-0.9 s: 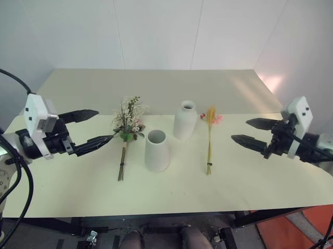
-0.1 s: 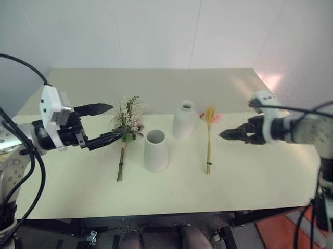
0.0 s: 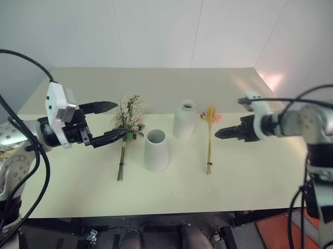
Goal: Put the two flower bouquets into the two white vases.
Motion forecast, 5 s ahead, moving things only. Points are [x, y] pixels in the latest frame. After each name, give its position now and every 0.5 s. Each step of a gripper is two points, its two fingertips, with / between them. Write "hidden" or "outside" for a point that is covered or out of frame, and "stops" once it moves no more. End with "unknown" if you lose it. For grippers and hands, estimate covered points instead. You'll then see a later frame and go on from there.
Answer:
yellow wheat bouquet with red flowers: [210, 135] [210, 135] [207, 134] [213, 88] [220, 42] [215, 27] [217, 34] [218, 40] [219, 43] [219, 34] [204, 27]
left gripper: [118, 105]/[131, 130] [136, 104]/[146, 129] [135, 107]/[146, 132] [137, 104]/[148, 127] [138, 100]/[150, 121] [138, 100]/[149, 120] [135, 101]/[147, 121] [132, 102]/[145, 122] [131, 103]/[144, 122] [133, 103]/[145, 122] [134, 104]/[147, 123]
right gripper: [217, 133]/[214, 135] [211, 134]/[206, 140] [209, 136]/[201, 141] [213, 92]/[207, 94] [218, 48]/[212, 48] [209, 39]/[202, 38] [200, 51]/[191, 52] [191, 64]/[181, 66] [189, 65]/[180, 65] [194, 47]/[187, 47] [187, 38]/[181, 40]

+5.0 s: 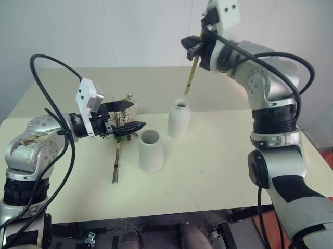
yellow wheat bouquet with red flowers: [204, 27] [198, 38] [191, 48] [186, 59] [181, 69] [179, 74] [182, 74] [183, 74] [187, 75] stops
white and pink flower bouquet: [120, 133] [120, 133] [120, 133] [121, 133] [123, 132] [123, 132] [123, 130] [113, 117] [92, 56] [138, 35] [173, 53]
left gripper: [134, 104]/[147, 123] [134, 104]/[146, 124] [134, 104]/[146, 124] [127, 105]/[140, 124] [119, 105]/[134, 123] [113, 116]/[126, 130] [118, 132]/[124, 139] [108, 127]/[112, 130] [97, 66]/[102, 68] [142, 53]/[149, 55] [167, 84]/[174, 87]
right gripper: [187, 38]/[181, 40] [181, 59]/[175, 62] [176, 69]/[171, 72] [190, 78]/[181, 84] [203, 86]/[190, 96] [220, 97]/[208, 111] [228, 111]/[221, 131] [231, 119]/[228, 142] [233, 121]/[229, 142] [235, 121]/[229, 142] [239, 121]/[232, 142]

